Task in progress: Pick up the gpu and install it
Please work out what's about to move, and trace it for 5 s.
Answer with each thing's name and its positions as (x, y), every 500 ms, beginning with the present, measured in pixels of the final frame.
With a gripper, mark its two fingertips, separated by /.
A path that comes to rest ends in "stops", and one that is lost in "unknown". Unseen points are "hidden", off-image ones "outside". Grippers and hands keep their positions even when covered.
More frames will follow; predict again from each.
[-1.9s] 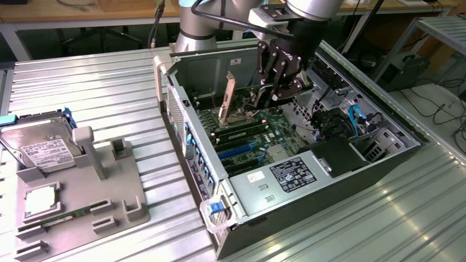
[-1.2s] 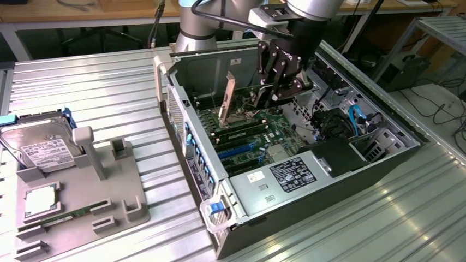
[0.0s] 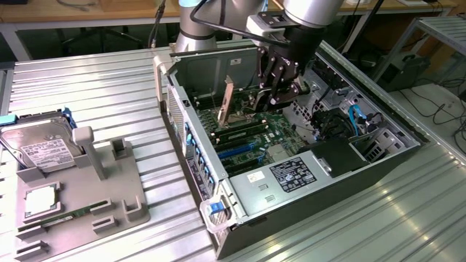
graphics card with metal bracket: (261, 103) (261, 104) (260, 105) (257, 106) (255, 109) (253, 110) (252, 111) (251, 111) (250, 112) stops
gripper: (263, 102)/(268, 109) (263, 103)/(267, 109) (263, 104)/(267, 110) (261, 105)/(265, 111) (259, 107)/(263, 114) (258, 108)/(262, 114) (257, 109)/(261, 115) (256, 108)/(260, 114) (255, 109)/(259, 115) stops

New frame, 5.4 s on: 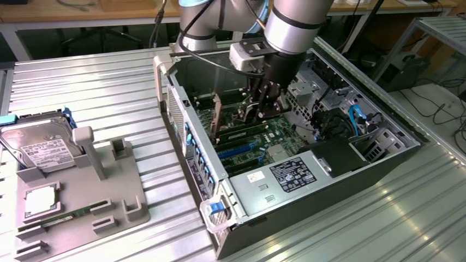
graphics card with metal bracket: (248, 117) (242, 128) (237, 136) (236, 139) stops
gripper: (253, 115)/(256, 121) (248, 127)/(252, 134) (242, 136)/(245, 142) (240, 140)/(244, 146) stops

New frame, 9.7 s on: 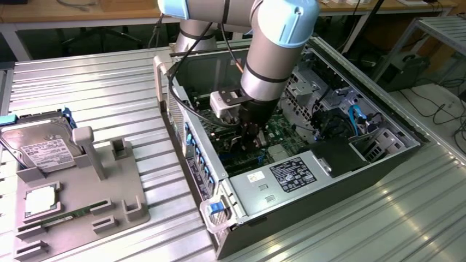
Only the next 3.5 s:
gripper: (238, 145)/(241, 151) (237, 147)/(240, 153) (236, 147)/(240, 153) (236, 146)/(241, 154) (237, 143)/(242, 152) (240, 135)/(245, 144) (243, 128)/(248, 137) (244, 127)/(248, 134)

